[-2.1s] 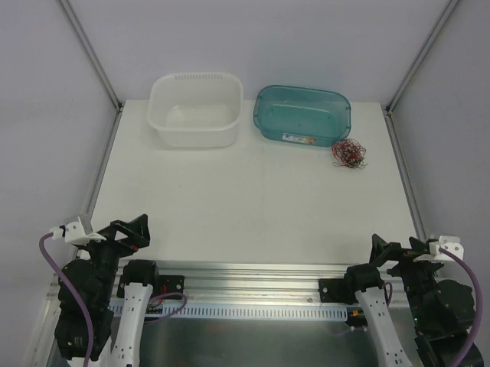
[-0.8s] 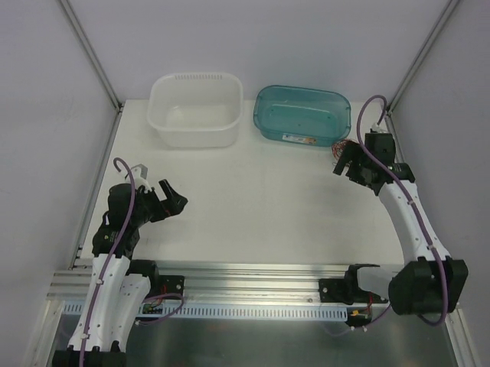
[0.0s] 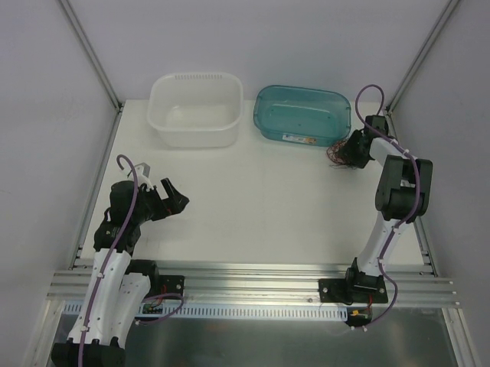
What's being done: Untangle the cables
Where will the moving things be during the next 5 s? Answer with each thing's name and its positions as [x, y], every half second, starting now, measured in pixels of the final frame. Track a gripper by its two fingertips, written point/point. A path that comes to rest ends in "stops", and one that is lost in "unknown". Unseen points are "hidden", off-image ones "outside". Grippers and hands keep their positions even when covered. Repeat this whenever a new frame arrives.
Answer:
long black cable: [346, 154] [313, 175] [256, 218] [258, 219] [260, 219] [261, 218] [263, 211] [262, 204] [257, 200] [254, 203] [252, 207]
long red cable: [342, 153] [310, 174] [251, 218] [253, 221] [255, 221] [255, 220] [251, 217] [242, 213] [225, 207] [223, 208] [221, 209]
short red cable: [344, 153] [311, 172] [253, 216] [255, 218] [256, 218] [257, 218] [255, 214] [247, 209] [233, 205] [231, 206] [230, 207]
short black cable: [344, 154] [311, 174] [253, 217] [255, 218] [256, 218] [256, 218] [252, 214] [243, 209] [225, 204] [222, 205] [220, 206]
robot's left gripper: [165, 205]/[187, 198] [169, 206]/[191, 200] [185, 212]/[204, 207] [208, 226]/[227, 223] [231, 223]/[247, 221] [243, 224]/[244, 224] [243, 224]/[244, 224] [230, 219]/[231, 218] [198, 209]/[199, 209] [177, 209]/[178, 209] [190, 206]/[190, 206]
robot's right gripper: [341, 157]/[351, 164] [312, 184]/[312, 184] [260, 224]/[270, 219] [271, 217]/[287, 212] [271, 213]/[282, 212] [260, 204]/[267, 203] [264, 207]/[264, 207] [305, 184]/[305, 184] [358, 182]/[358, 182] [386, 182]/[386, 182] [344, 203]/[360, 205]

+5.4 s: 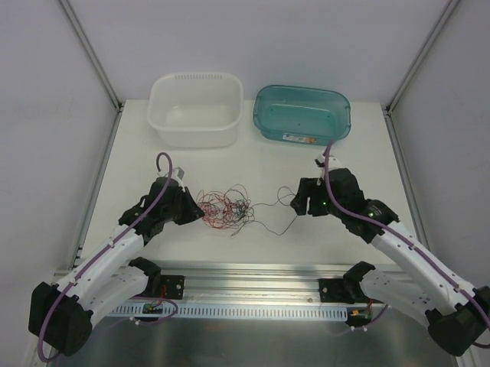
long black cable: [250, 209] [245, 210] [246, 207] [249, 207] [246, 210] [241, 212] [241, 212] [241, 212] [241, 211] [247, 208] [266, 198]
long red cable: [220, 210] [220, 210] [212, 209] [202, 212] [200, 209] [201, 208] [201, 209] [201, 209] [201, 209] [200, 207] [196, 202]
short red cable: [228, 208] [228, 208] [223, 206] [212, 209] [209, 207] [210, 206] [211, 207] [211, 207] [211, 207] [216, 204] [232, 196]
short black cable: [217, 207] [217, 207] [210, 206] [198, 209] [194, 206] [194, 205] [194, 206] [194, 206] [194, 206] [191, 205] [181, 201]
robot's left gripper: [203, 213]/[203, 213] [204, 213]/[204, 213] [193, 214]/[193, 213] [180, 217]/[181, 217] [178, 210]/[178, 210] [179, 209]/[180, 209] [181, 211]/[182, 211] [181, 211]/[182, 210] [181, 211]/[182, 210] [180, 210]/[181, 210] [163, 209]/[164, 208]
robot's right gripper: [292, 204]/[309, 202] [258, 233]/[272, 226] [276, 218]/[276, 218] [355, 172]/[355, 172] [340, 199]/[349, 200] [291, 204]/[310, 194] [258, 217]/[270, 203] [257, 218]/[266, 206] [256, 205]/[266, 201] [258, 202]/[258, 202] [342, 167]/[342, 167]

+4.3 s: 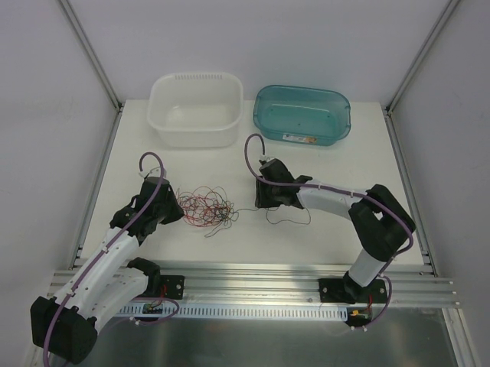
long black cable: [241, 211] [260, 201] [275, 192] [285, 181] [295, 199] [291, 203] [295, 203] [296, 203] stops
long red cable: [201, 209] [198, 204] [187, 203] [174, 201] [183, 197] [216, 199] [226, 204] [227, 207] [224, 207] [222, 200] [214, 205]
short red cable: [211, 207] [227, 199] [240, 193] [225, 191] [233, 202] [246, 204] [252, 209] [251, 208] [249, 200] [265, 186] [292, 186]
short black cable: [194, 206] [185, 202] [173, 200] [160, 197] [163, 191] [205, 198] [218, 205] [218, 205] [214, 204] [211, 199] [203, 197]
robot's left gripper: [181, 211]/[182, 210] [166, 212]/[167, 211] [157, 205]/[157, 205] [141, 203]/[142, 203] [150, 197]/[151, 197] [194, 196]/[195, 196] [209, 202]/[210, 202] [209, 206]/[209, 206] [207, 206]/[208, 206] [198, 200]/[198, 199] [176, 207]/[193, 196]
robot's right gripper: [256, 204]/[262, 203] [306, 184]/[306, 184] [365, 141]/[365, 141] [370, 106]/[370, 106] [348, 136]/[348, 136] [301, 192]/[319, 192] [242, 206]/[257, 201] [248, 200]/[258, 195] [259, 201]/[259, 201] [303, 173]/[303, 173] [322, 163]/[322, 163]

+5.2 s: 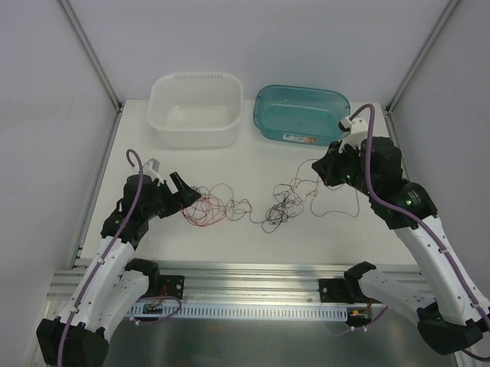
short red cable: [305, 186] [304, 153] [299, 108] [305, 104] [305, 115] [301, 117] stops
robot's left gripper: [180, 203]/[199, 194] [188, 185]/[209, 183] [180, 177]/[205, 178] [175, 180]/[200, 180] [175, 181]/[200, 181] [178, 183]/[203, 183] [191, 189]/[213, 190] [202, 202]/[221, 203] [202, 205]/[215, 204] [208, 206]/[209, 206] [207, 205]/[208, 205]
robot's right gripper: [314, 164]/[314, 164] [316, 125]/[316, 125] [332, 75]/[332, 75] [326, 51]/[326, 51] [321, 65]/[322, 65] [312, 97]/[327, 104] [289, 137]/[308, 141] [259, 203]/[278, 200] [241, 207]/[258, 203] [233, 215]/[247, 211] [242, 215]/[242, 214]

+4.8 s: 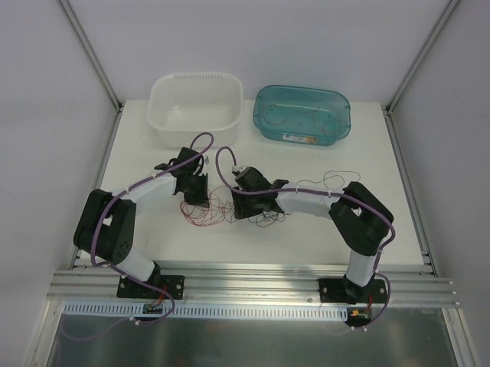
long black cable: [297, 200] [299, 202] [321, 202] [335, 203] [332, 203] [332, 203] [332, 203] [332, 203] [332, 203] [332, 203] [336, 203]
long red cable: [208, 209] [212, 206] [229, 202] [244, 199] [250, 204] [253, 208] [251, 209] [251, 209] [254, 208] [269, 202] [297, 199]
short black cable: [199, 197] [200, 197] [217, 202] [227, 205] [228, 205] [228, 205] [228, 205] [227, 204] [223, 195] [203, 161] [129, 164]
robot's left gripper: [209, 205]/[209, 205] [200, 202]/[201, 202] [189, 200]/[190, 201] [190, 195]/[191, 195] [242, 187]/[243, 188] [228, 190]/[252, 201] [203, 194]/[222, 198] [211, 201]/[218, 203] [214, 198]/[214, 198] [181, 157]/[182, 157] [109, 168]/[110, 168]
robot's right gripper: [236, 216]/[243, 214] [262, 205]/[262, 205] [326, 180]/[326, 180] [319, 193]/[322, 194] [297, 200]/[313, 198] [296, 202]/[314, 199] [269, 213]/[285, 207] [255, 218]/[270, 214] [259, 213]/[264, 213] [284, 208]/[284, 208] [314, 201]/[314, 201]

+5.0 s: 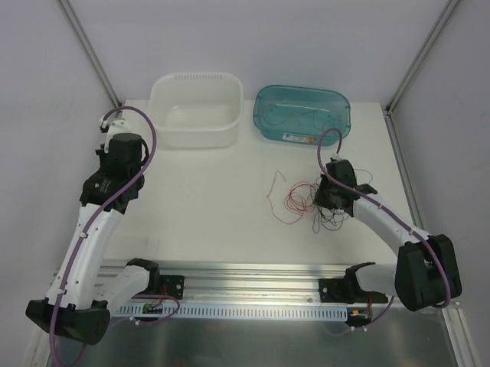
short black cable: [129, 164] [183, 177] [200, 184] [207, 190] [221, 195] [230, 195] [277, 204] [267, 202] [252, 208] stops
robot's left gripper: [109, 168]/[110, 168] [168, 177]/[168, 177] [192, 189]/[192, 189] [190, 192]/[191, 192] [193, 204]/[193, 204] [203, 205]/[204, 205] [206, 213]/[214, 214] [225, 219]/[236, 223] [242, 206]/[253, 212] [229, 206]/[242, 219] [233, 205]/[243, 224]
robot's right gripper: [314, 201]/[314, 201] [279, 195]/[291, 193] [225, 211]/[238, 203] [233, 206]/[233, 206] [276, 174]/[276, 174] [301, 178]/[301, 178] [287, 193]/[287, 193] [273, 191]/[273, 191] [265, 190]/[265, 190] [264, 188]/[264, 188] [260, 190]/[260, 190]

